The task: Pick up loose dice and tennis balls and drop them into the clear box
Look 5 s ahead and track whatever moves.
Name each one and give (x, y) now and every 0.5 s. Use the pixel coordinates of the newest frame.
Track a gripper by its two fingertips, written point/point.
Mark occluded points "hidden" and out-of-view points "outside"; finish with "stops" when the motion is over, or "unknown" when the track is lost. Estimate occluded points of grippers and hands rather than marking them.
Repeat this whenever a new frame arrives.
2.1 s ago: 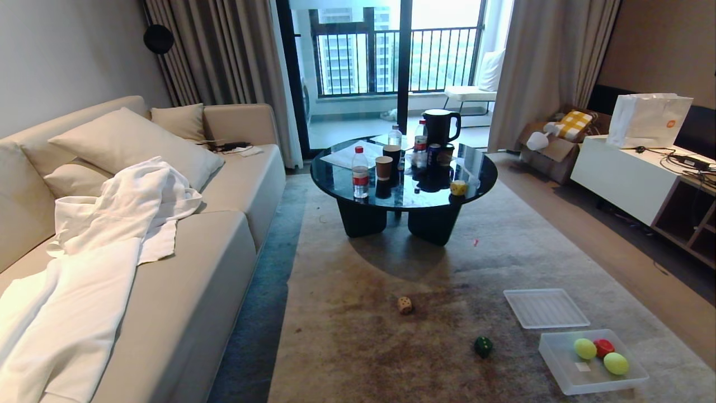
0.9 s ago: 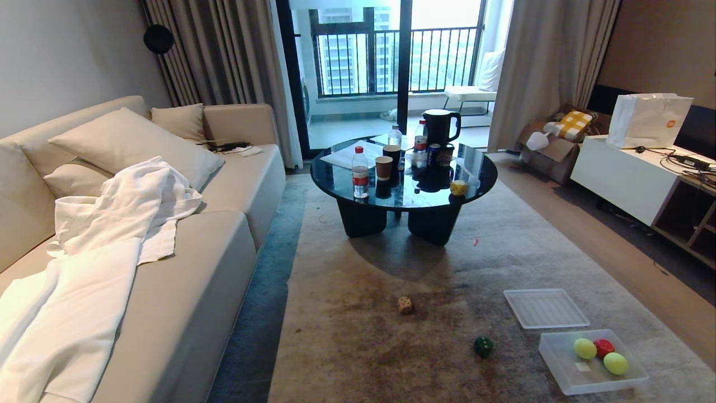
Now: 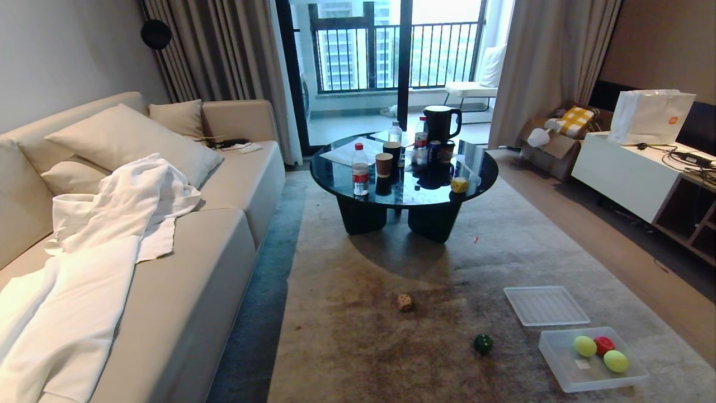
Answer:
green die with yellow pips: (483, 344) (499, 353) (515, 362) (521, 367) (521, 365) (521, 357) (522, 340) (524, 324) (527, 309) (532, 294) (537, 283)

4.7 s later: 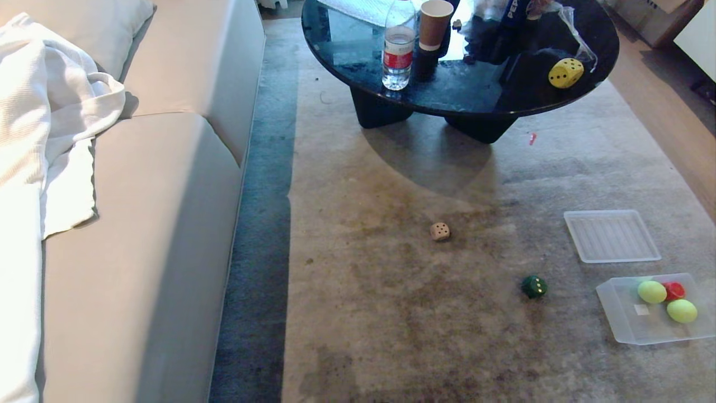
green die with yellow pips: (534, 287) (539, 280) (545, 274) (552, 272) (561, 290) (560, 294) (537, 294) (532, 296) (533, 297) (511, 283) (482, 268)

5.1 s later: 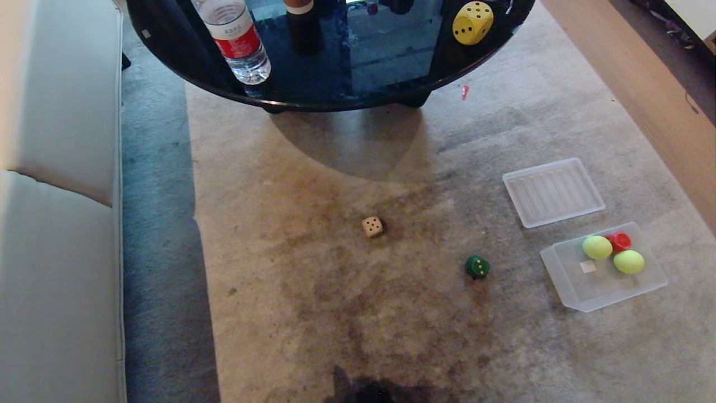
green die with yellow pips: (478, 266) (478, 266) (482, 255) (489, 242) (498, 232) stops
robot's right gripper: outside outside outside outside outside outside outside (616, 264)/(617, 264) (536, 258)/(543, 258) (519, 294)/(544, 278) (506, 285)/(534, 261)

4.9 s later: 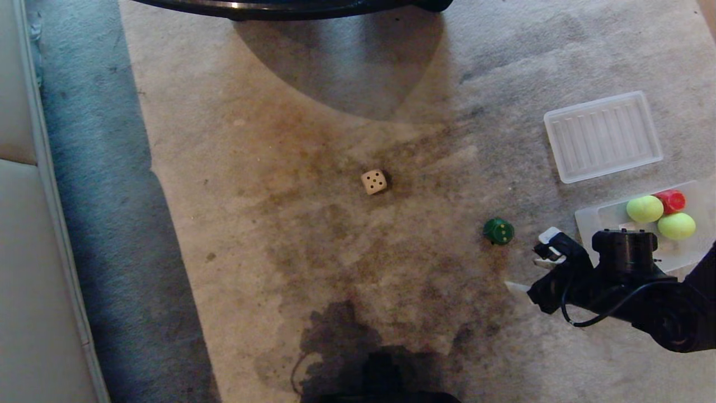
green die with yellow pips: (499, 231) (499, 231) (499, 231) (499, 231) (499, 231) (499, 231) (499, 231) (503, 233) (537, 235) (593, 225) (639, 223)
robot's right gripper: (509, 287)/(537, 263) (493, 272)/(517, 239) (496, 257)/(521, 223) (490, 259)/(514, 225) (489, 256)/(513, 223) (489, 250)/(513, 218) (494, 244)/(507, 226) (497, 244)/(509, 228) (525, 246)/(543, 235) (579, 230)/(604, 227) (635, 226)/(664, 229)

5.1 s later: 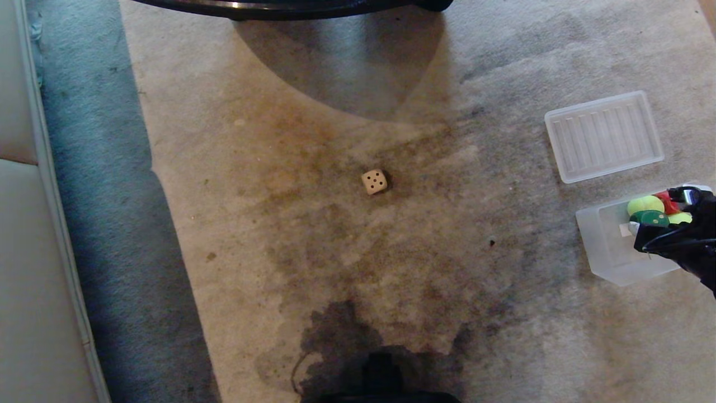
green die with yellow pips: (650, 224) (653, 229) (652, 236) (669, 276) (689, 334) (700, 391) (700, 400) (706, 399) stops
robot's right gripper: (638, 227)/(668, 231) (641, 231)/(670, 236) (637, 231)/(666, 235) (663, 264)/(697, 268) (678, 353)/(715, 350) outside outside outside stops

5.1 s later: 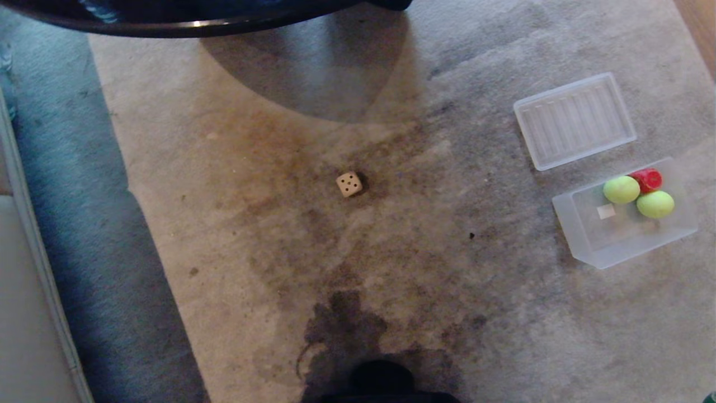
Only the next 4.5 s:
green die with yellow pips: (710, 400) (710, 400) (710, 400) (710, 400) (710, 400) (711, 400) (712, 401) (698, 376) (655, 300) (617, 238)
robot's right gripper: outside outside outside outside outside outside outside outside (674, 299)/(712, 302) (601, 230)/(633, 237)

